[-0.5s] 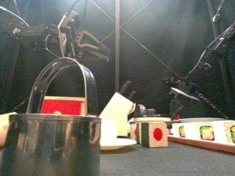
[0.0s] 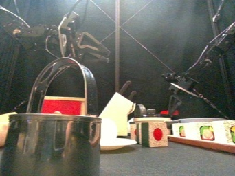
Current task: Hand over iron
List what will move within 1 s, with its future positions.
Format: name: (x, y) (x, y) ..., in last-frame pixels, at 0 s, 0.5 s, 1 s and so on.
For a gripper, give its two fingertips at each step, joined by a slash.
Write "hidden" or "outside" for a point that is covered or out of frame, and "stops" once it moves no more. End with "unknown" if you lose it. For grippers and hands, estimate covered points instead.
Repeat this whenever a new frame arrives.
toy iron with red handle: (168, 123) (164, 111) (157, 84)
left gripper: (110, 53)/(108, 61) (114, 43)/(112, 52) (124, 23)/(122, 39)
right gripper: (170, 116)/(172, 114) (167, 104)/(169, 102) (164, 77)/(167, 75)

